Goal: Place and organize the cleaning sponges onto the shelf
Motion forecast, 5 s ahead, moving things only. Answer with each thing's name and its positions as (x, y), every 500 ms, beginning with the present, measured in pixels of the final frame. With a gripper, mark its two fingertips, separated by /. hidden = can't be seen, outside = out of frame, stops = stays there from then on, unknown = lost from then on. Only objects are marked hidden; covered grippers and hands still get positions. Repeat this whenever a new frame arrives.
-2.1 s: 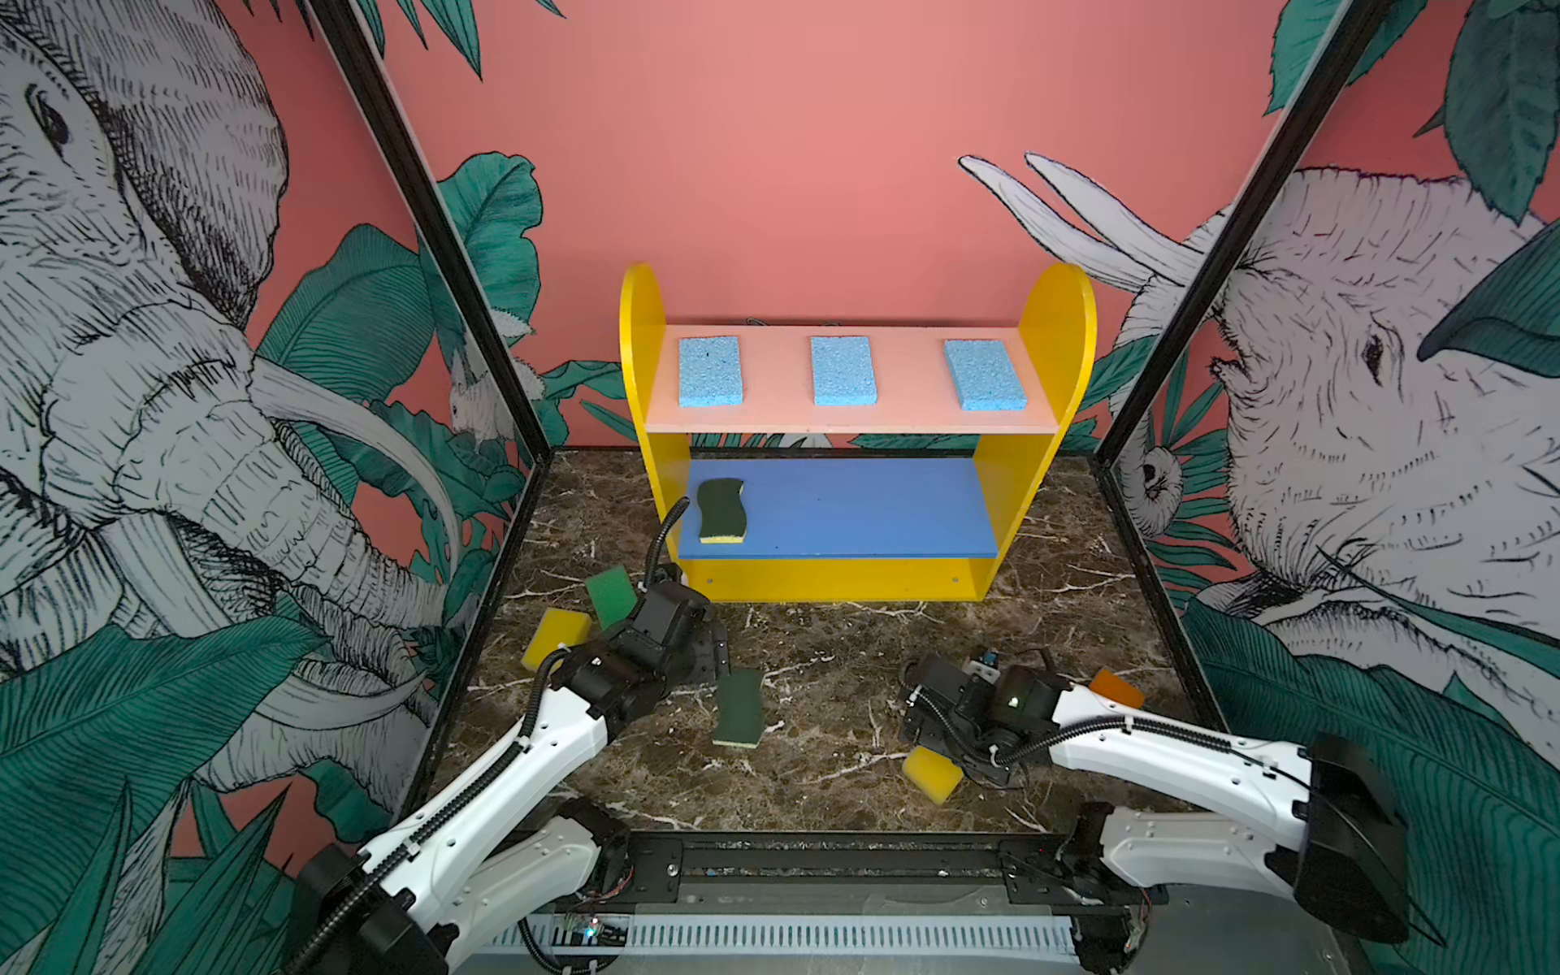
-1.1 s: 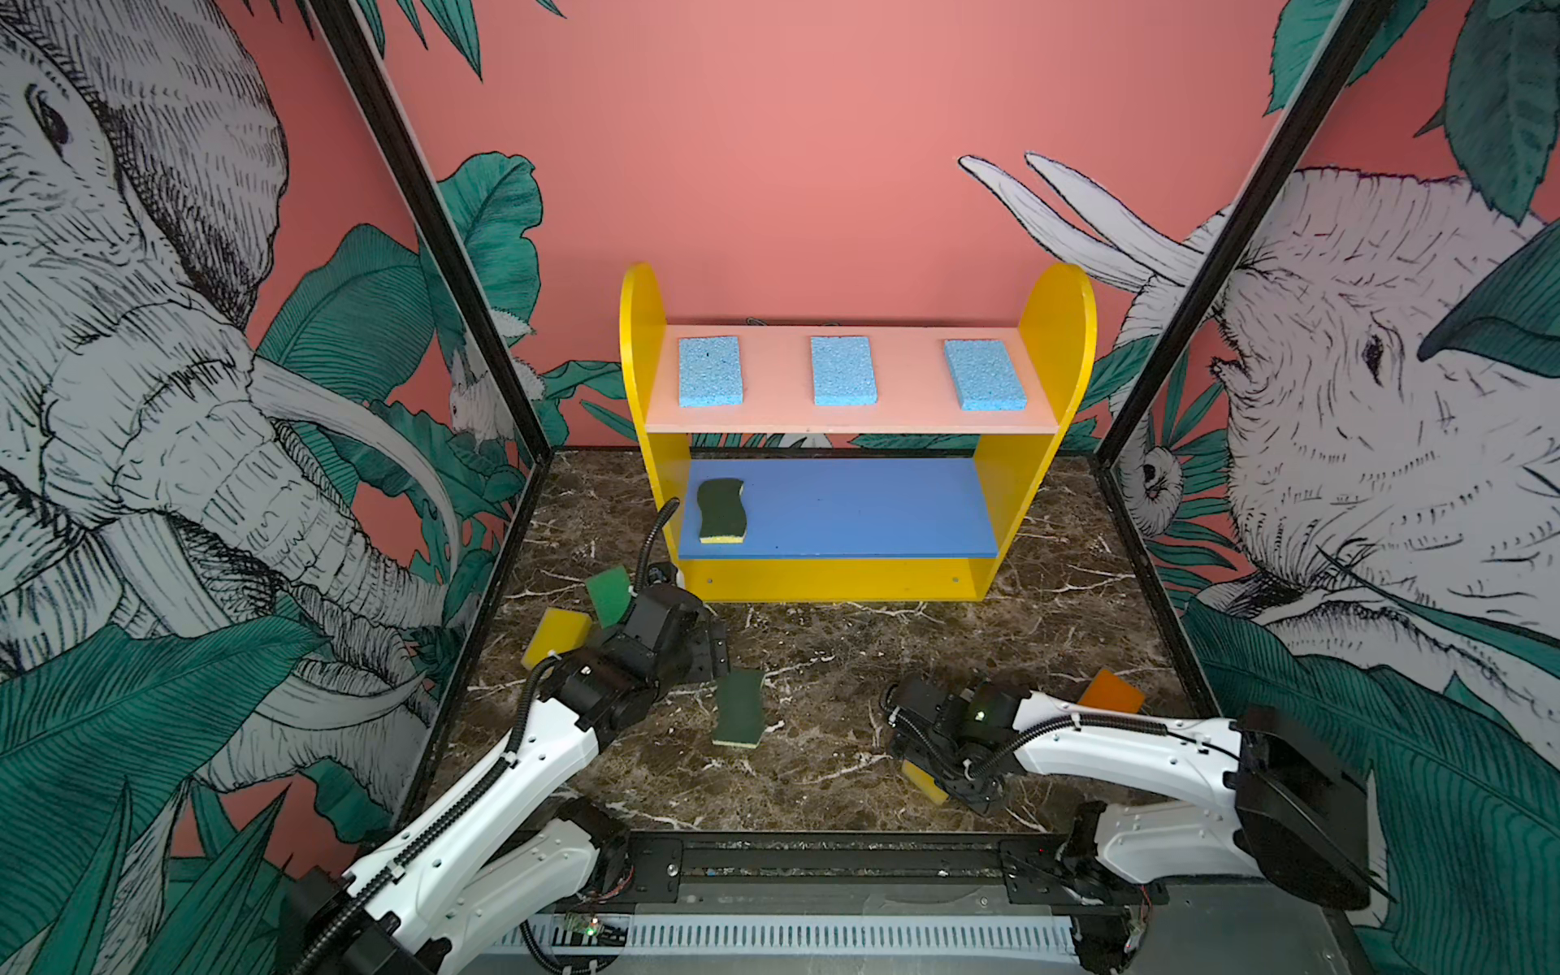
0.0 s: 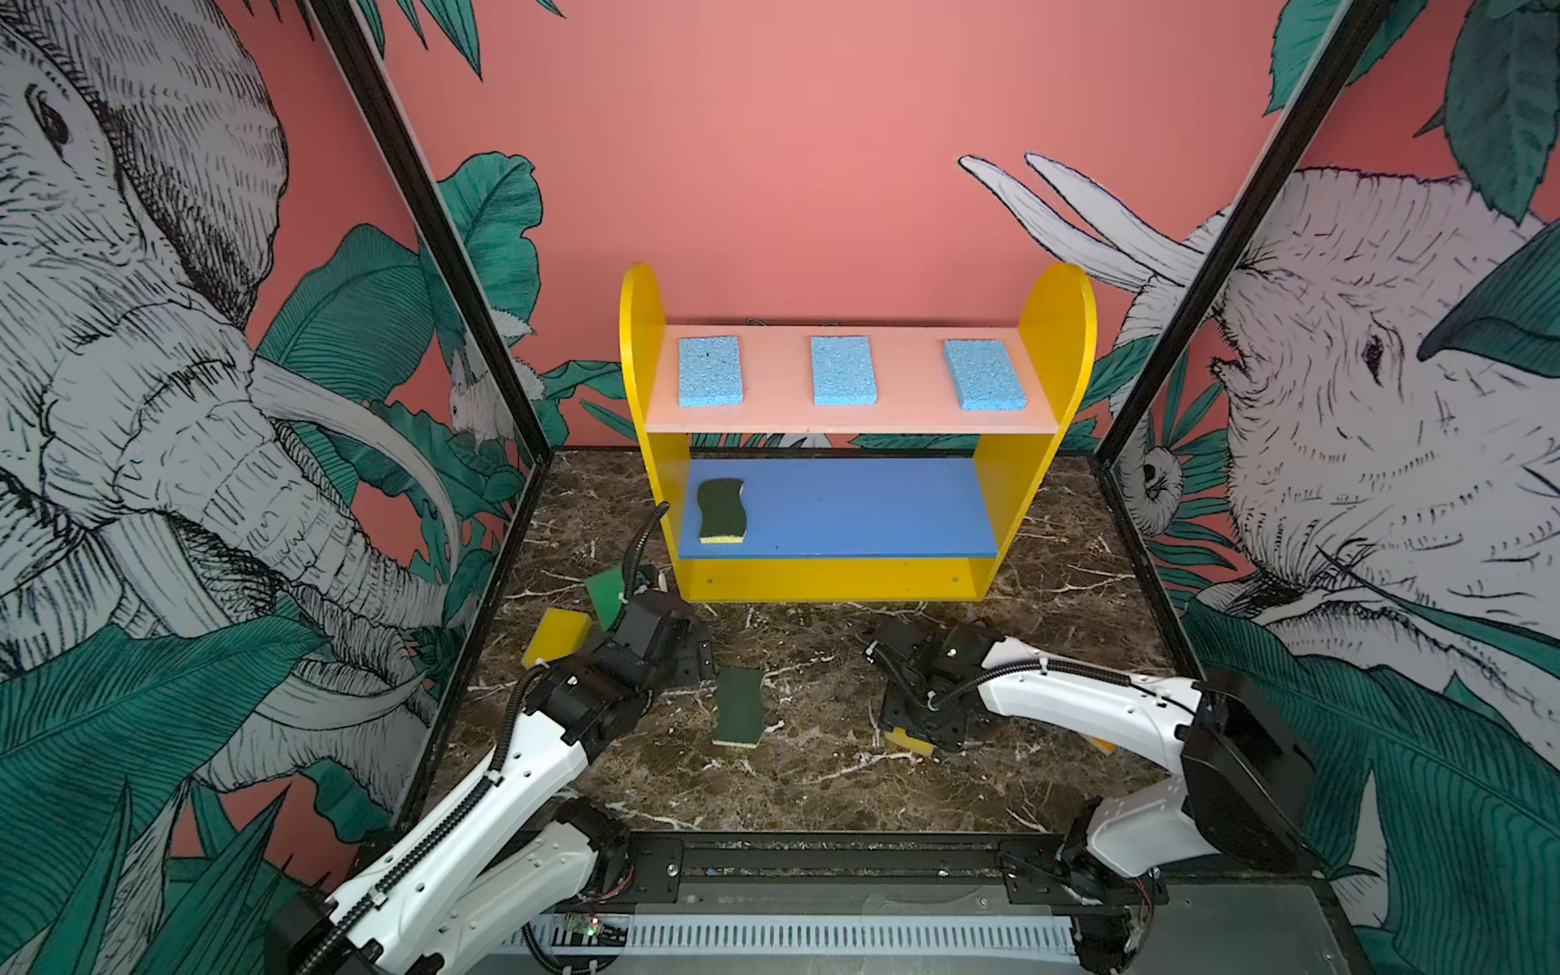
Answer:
yellow sponge: (914, 731) hidden hidden (825, 552) (826, 532) (829, 520) (831, 513) hidden hidden hidden hidden
right gripper: (890, 719)/(936, 734) (870, 653)/(916, 653) (835, 601)/(880, 596) (808, 565)/(852, 557) (808, 545)/(852, 537) (809, 531)/(853, 523) (811, 523)/(855, 515) (812, 518)/(856, 511) stops

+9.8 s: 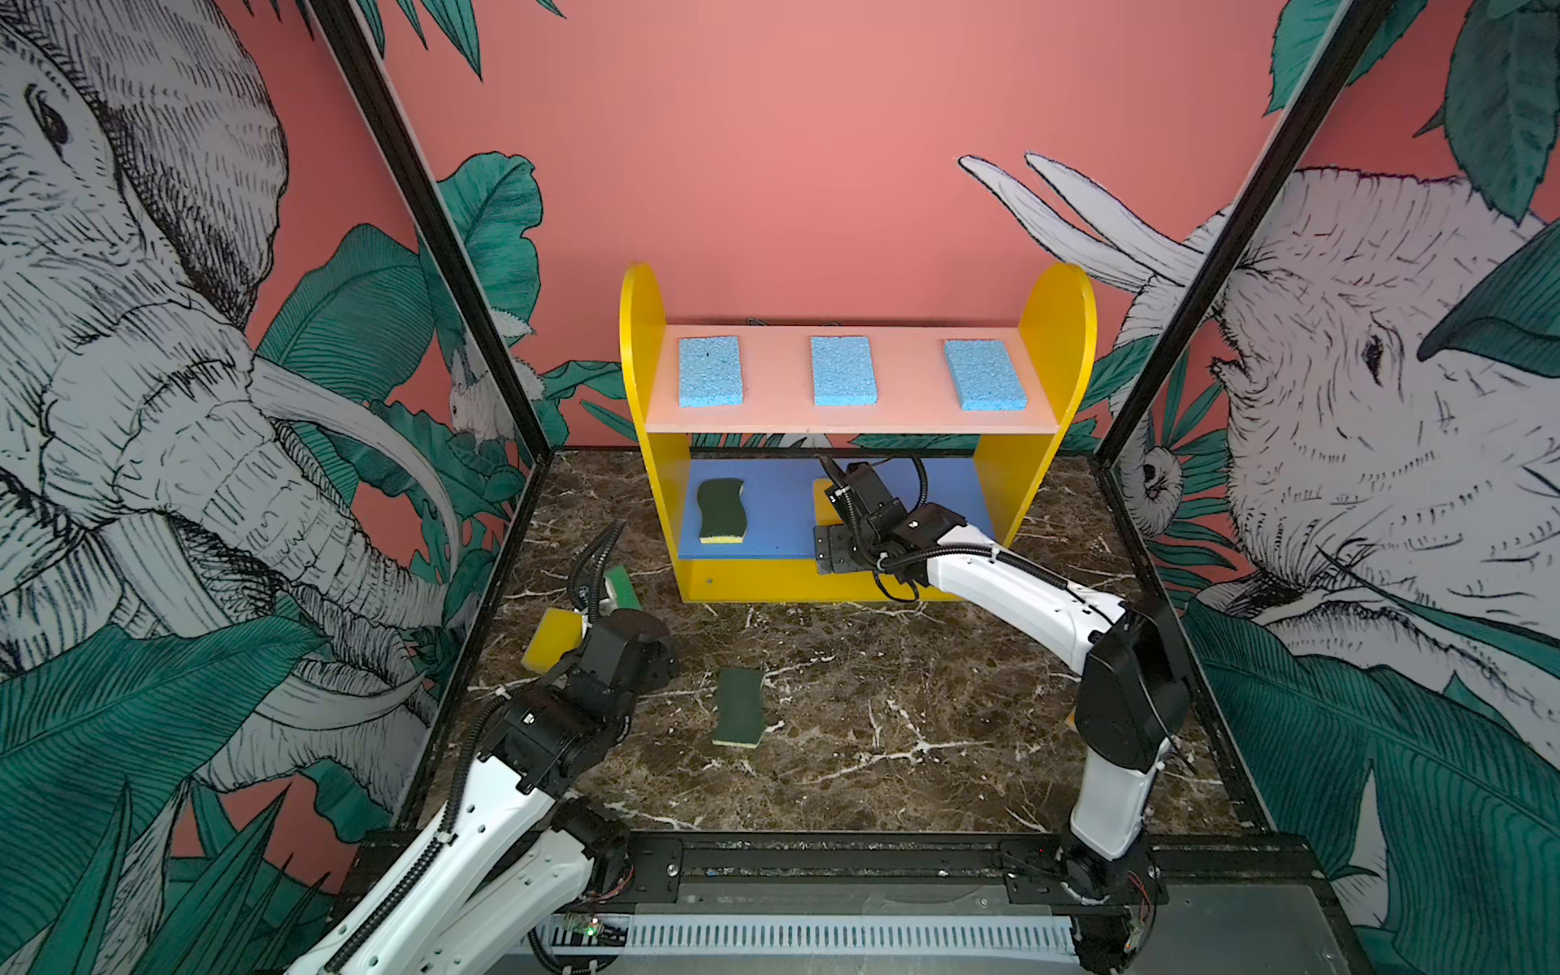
dark green scouring sponge: (739, 707) (739, 707) hidden hidden hidden hidden hidden hidden hidden (919, 536) (925, 525)
left gripper: (619, 639)/(673, 643) (634, 643)/(682, 653) (666, 664)/(717, 678) (699, 685)/(752, 702) (719, 700)/(773, 718) (722, 705)/(771, 718) (744, 689)/(784, 700) (799, 640)/(838, 653) (867, 585)/(906, 597) (894, 550)/(935, 561) (903, 534)/(947, 542)
right gripper: (814, 529)/(873, 524) (824, 565)/(880, 558) (865, 580)/(920, 574) (906, 594)/(961, 590) (945, 606)/(998, 604) (969, 612)/(1023, 613) (986, 613)/(1039, 616) (1008, 614)/(1061, 620) (1021, 614)/(1075, 622) stops

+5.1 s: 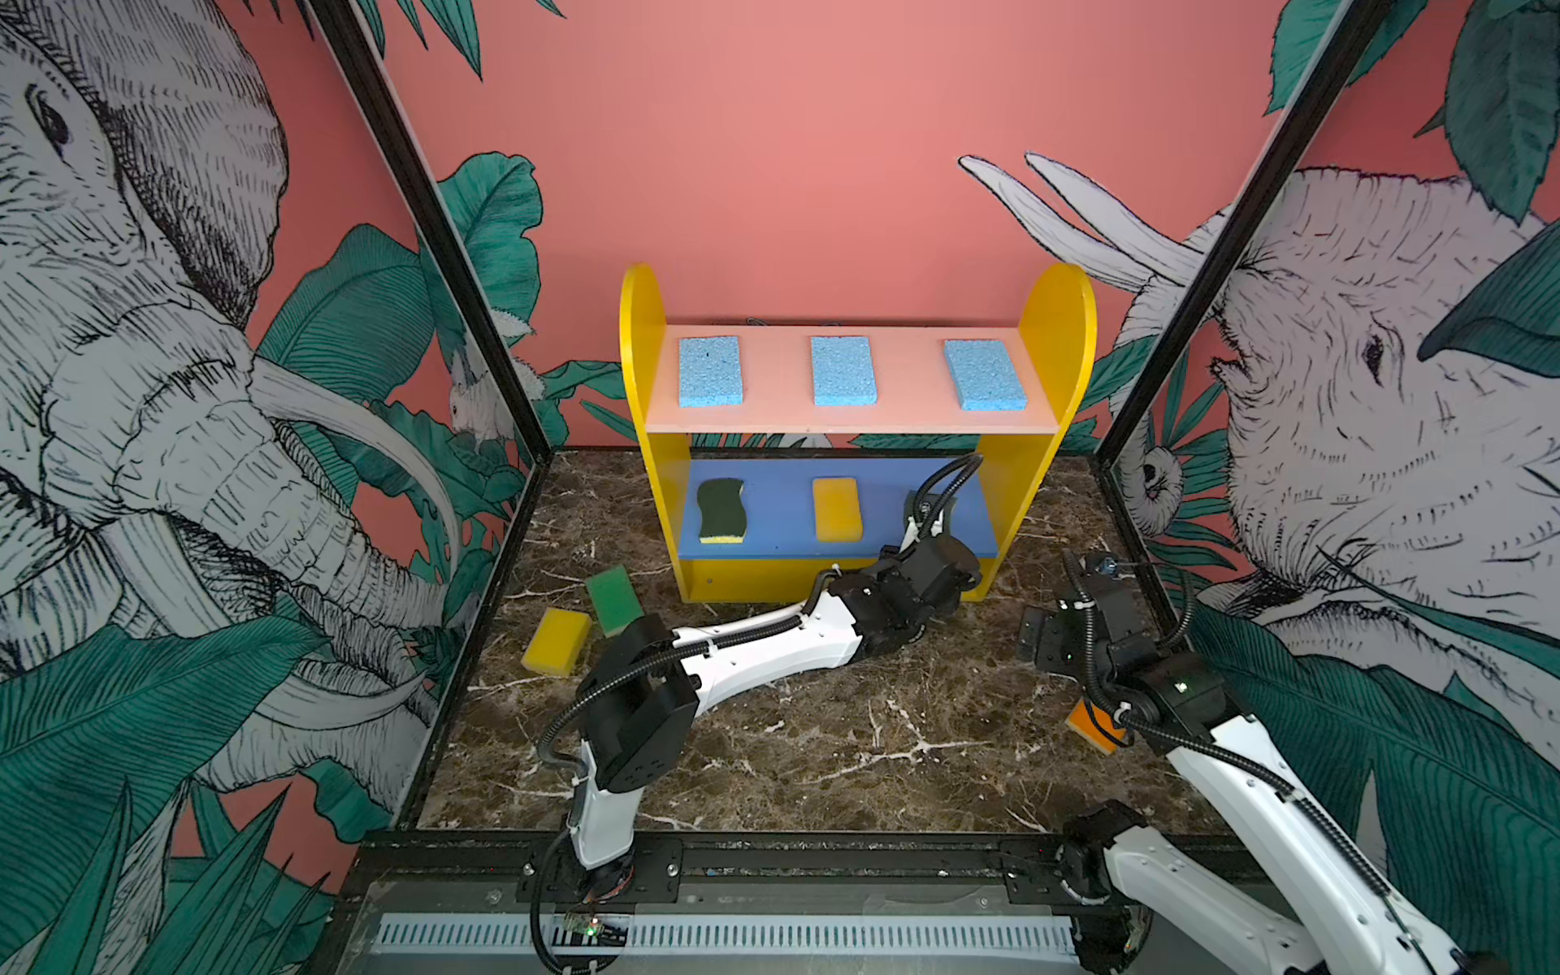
dark green scouring sponge: (926, 522) (935, 515) (944, 499) stops
left gripper: (904, 531)/(948, 539) (914, 526)/(957, 533) (922, 513)/(966, 518) stops

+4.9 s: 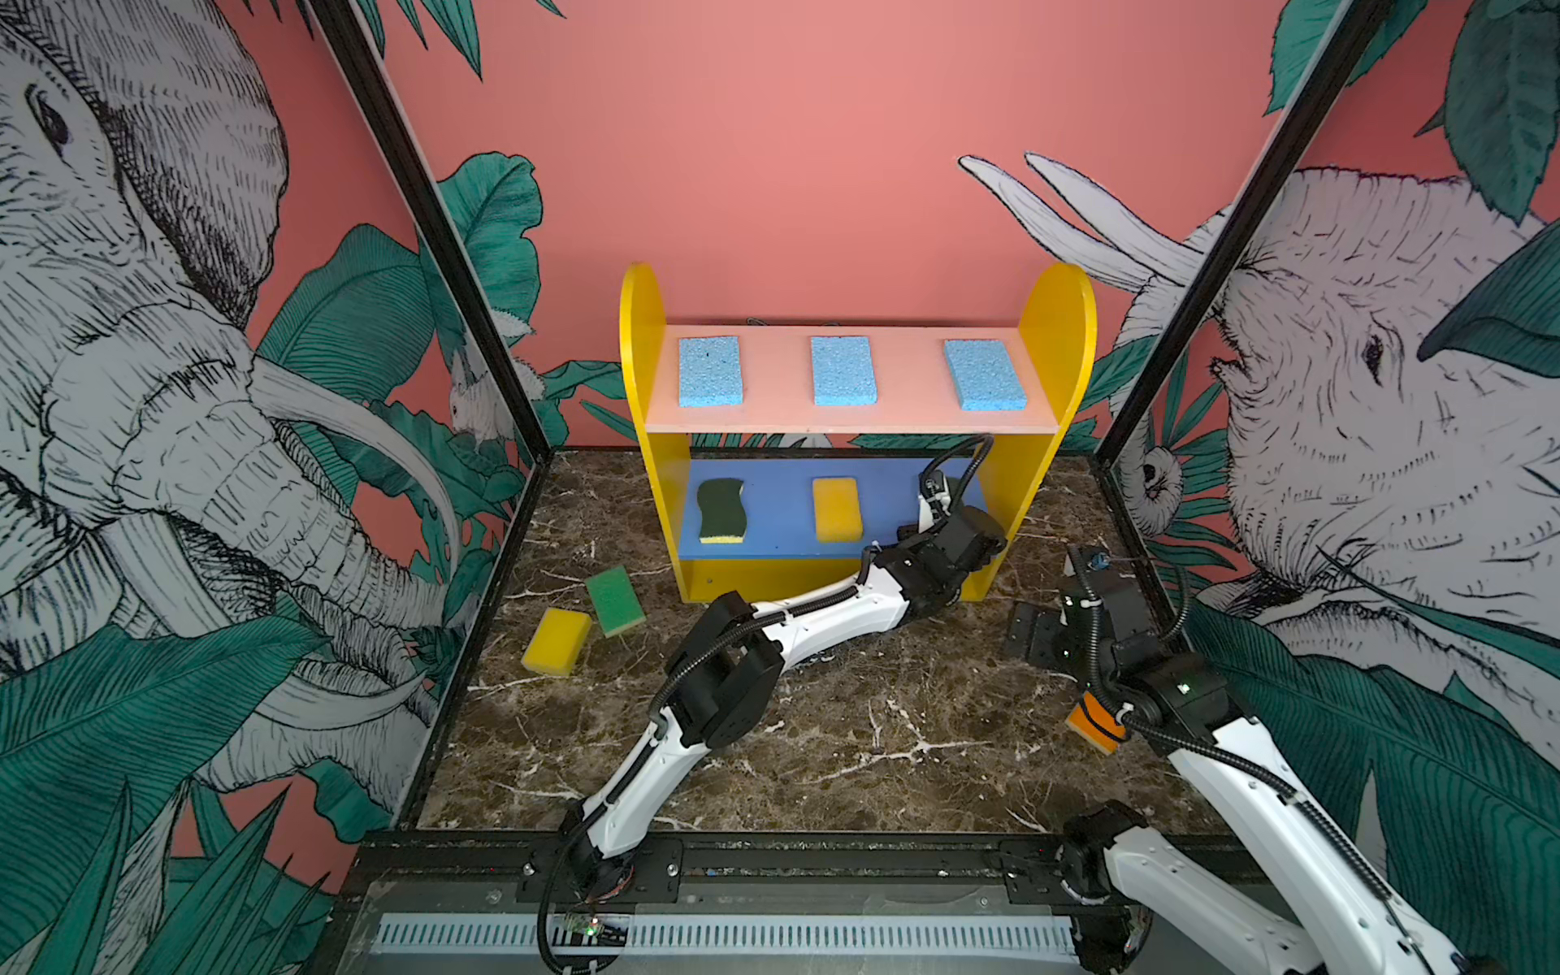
left gripper: (909, 512)/(968, 517) (900, 516)/(959, 521) (839, 534)/(897, 541) (775, 553)/(833, 561) (721, 571)/(776, 582) (705, 572)/(759, 584) (708, 569)/(762, 581) (709, 568)/(763, 580) (721, 563)/(772, 578) (731, 556)/(782, 573) (736, 553)/(787, 571)
right gripper: (1014, 612)/(1068, 619) (1014, 612)/(1068, 619) (1010, 605)/(1064, 613) (1005, 598)/(1058, 606) (989, 588)/(1041, 595) (1004, 612)/(1054, 610) (1029, 666)/(1076, 670) (1051, 694)/(1099, 715) (1067, 695)/(1115, 728) stops

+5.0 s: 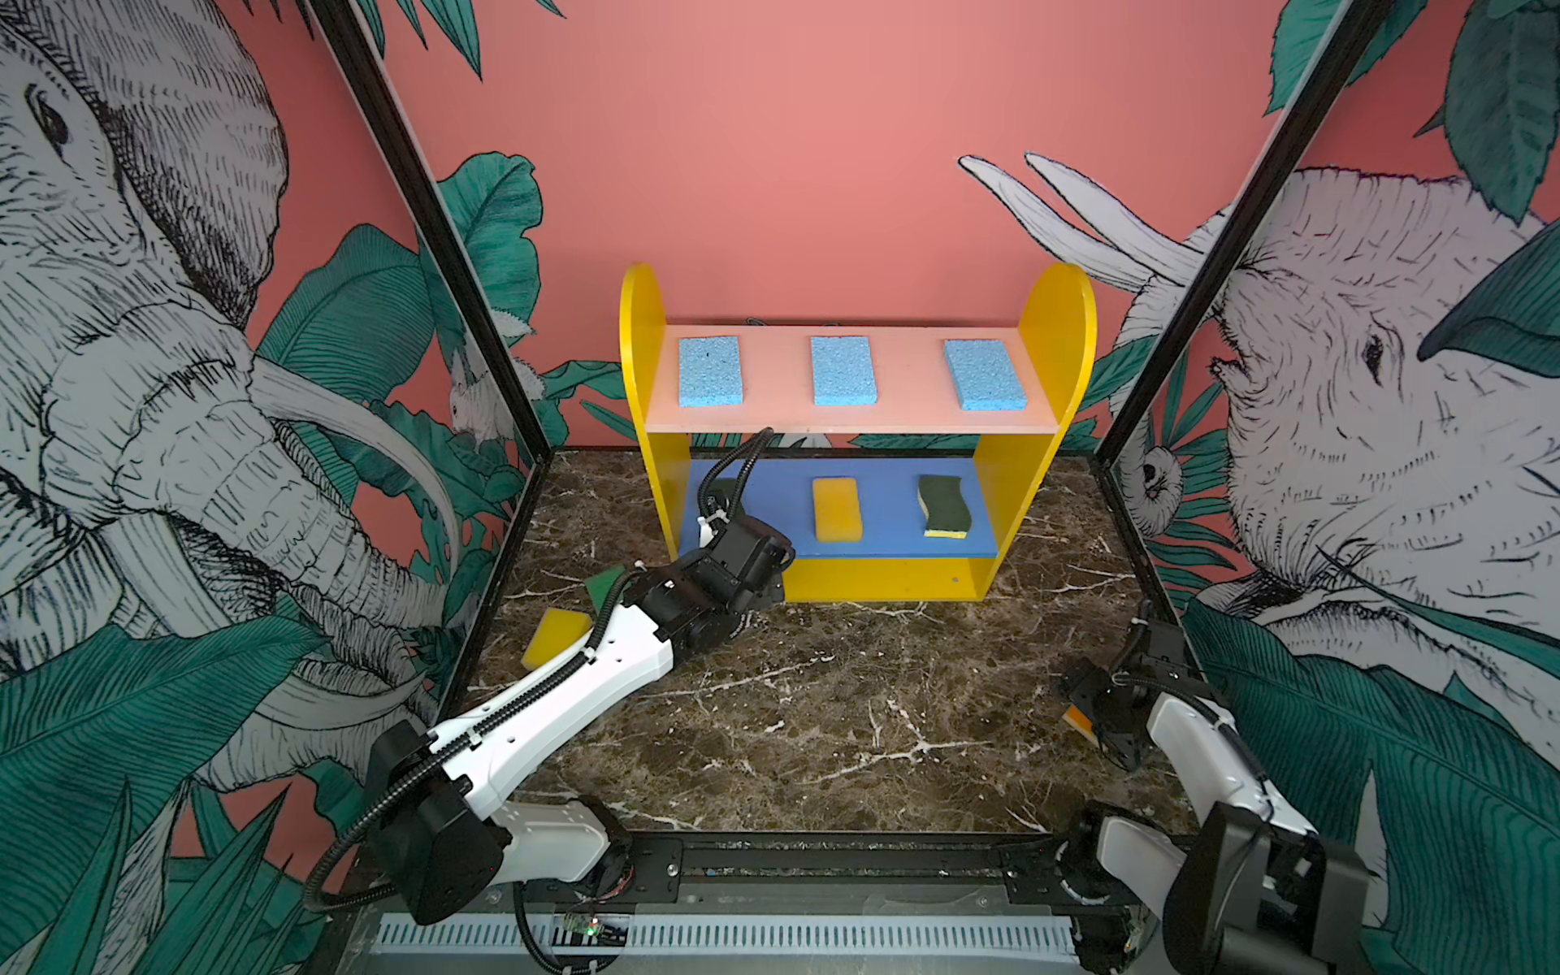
orange sponge: (1099, 709) (1093, 706) (1062, 697) (1019, 687) hidden hidden hidden hidden (973, 658) (953, 631) (943, 619)
left gripper: (736, 553)/(787, 570) (727, 560)/(779, 576) (713, 572)/(765, 586) (687, 589)/(740, 601) (670, 597)/(724, 609) (654, 605)/(708, 617) (645, 609)/(699, 621) (643, 609)/(697, 622) (653, 607)/(707, 620) (642, 613)/(696, 625) (639, 614)/(692, 626)
right gripper: (1075, 695)/(1114, 724) (1069, 692)/(1108, 720) (1038, 685)/(1079, 712) (993, 677)/(1034, 700) (971, 673)/(1013, 691) (950, 669)/(991, 682) (940, 664)/(981, 674) (944, 663)/(986, 673) (950, 667)/(993, 669) (933, 644)/(977, 641) (924, 634)/(968, 629)

